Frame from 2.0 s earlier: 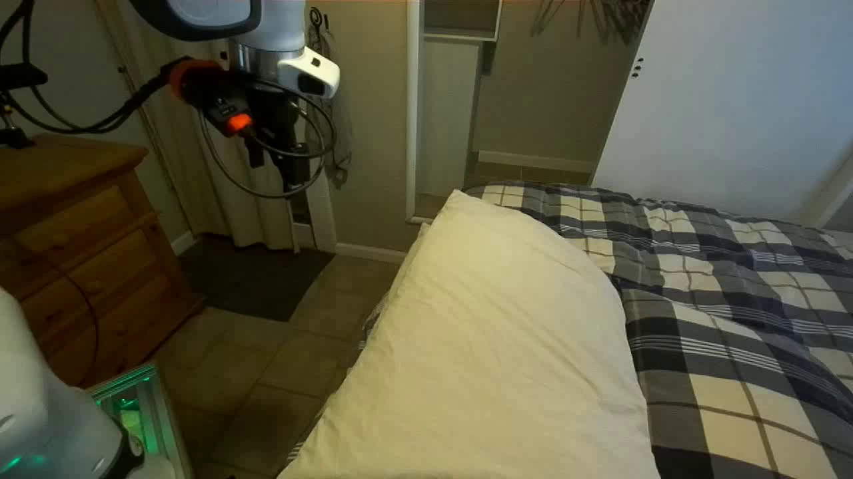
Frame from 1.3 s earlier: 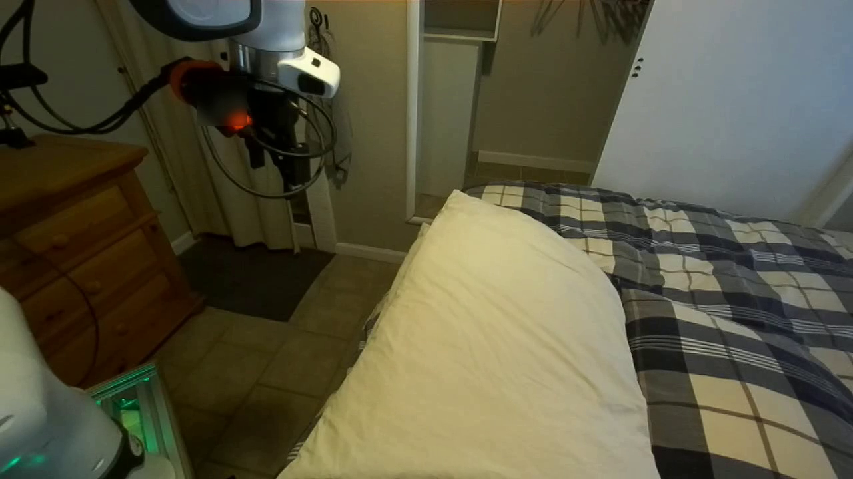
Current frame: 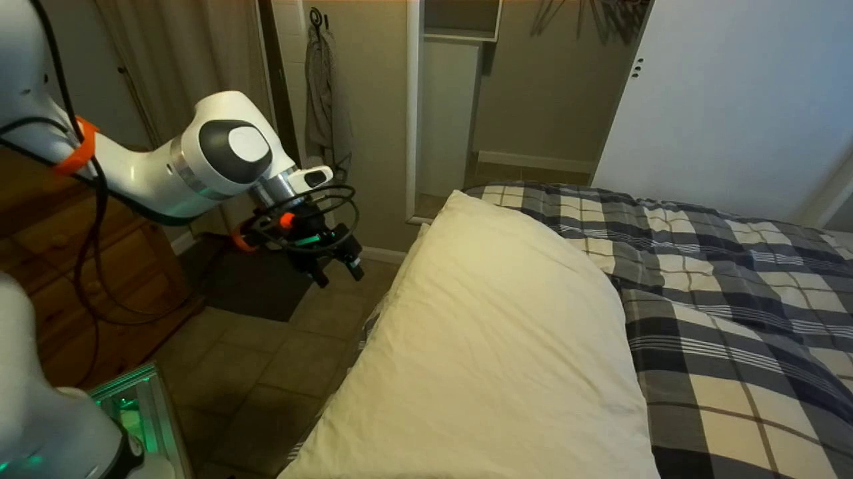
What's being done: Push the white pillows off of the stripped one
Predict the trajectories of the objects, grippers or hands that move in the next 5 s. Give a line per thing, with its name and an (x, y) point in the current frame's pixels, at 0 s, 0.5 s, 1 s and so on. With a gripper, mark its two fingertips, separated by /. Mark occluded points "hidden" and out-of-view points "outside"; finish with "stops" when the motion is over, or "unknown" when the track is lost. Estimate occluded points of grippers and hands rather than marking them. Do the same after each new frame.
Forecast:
white pillow: (493, 367) (493, 367) (493, 367) (494, 367) (496, 366) (511, 359) (526, 353) (540, 348) (555, 344) (609, 339) (665, 336)
white pillow: (477, 383) (477, 383) (477, 383) (478, 383) (479, 382) (486, 375) (492, 369) (497, 363) (505, 356) (541, 346) (580, 338)
gripper: (361, 276)/(329, 284) (372, 299)/(342, 310) (379, 315)/(350, 328) (384, 327)/(370, 334) (385, 330)/(384, 330) (409, 314)/(407, 315) (456, 288)/(454, 288) (457, 287)/(455, 287) (462, 285)/(459, 285) (554, 266)/(551, 268) (642, 260)/(639, 261)

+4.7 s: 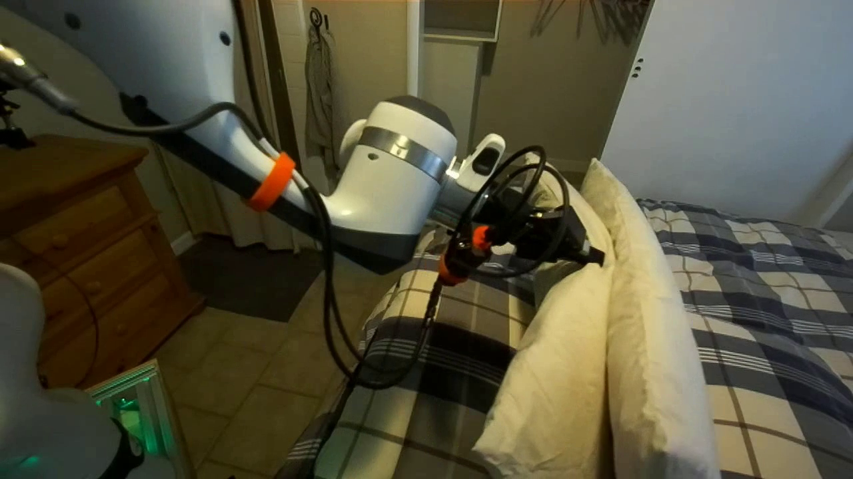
white pillow: (646, 335) (682, 337) (716, 339) (738, 344) (760, 350) (774, 353) (785, 356) hidden hidden hidden hidden
white pillow: (566, 341) (591, 336) (618, 333) (656, 340) (694, 347) (713, 349) (725, 350) (729, 352) (729, 359) (726, 369) (723, 374)
gripper: (599, 259)/(597, 260) (649, 261)/(645, 262) (649, 260)/(645, 262) (675, 252)/(672, 254) (748, 269)/(744, 270) (830, 284)/(825, 285) outside/(852, 289) outside outside outside outside

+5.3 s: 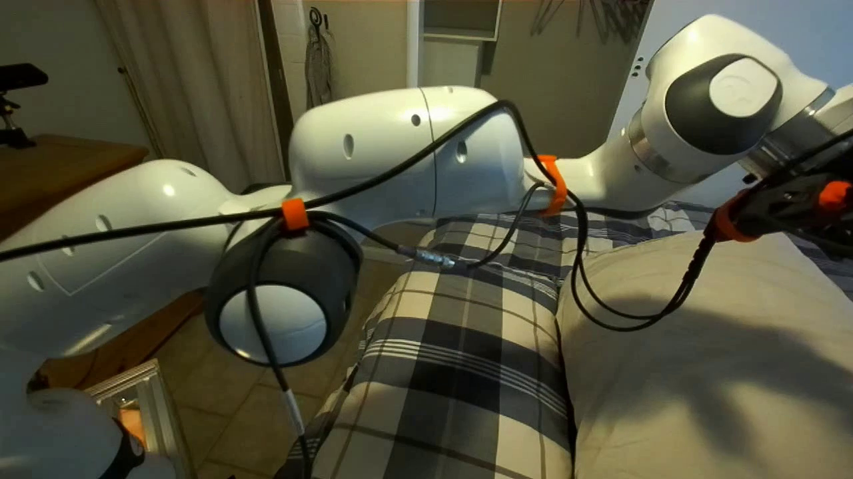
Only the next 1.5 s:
gripper: outside outside outside/(815, 274) (838, 288)/(745, 263)

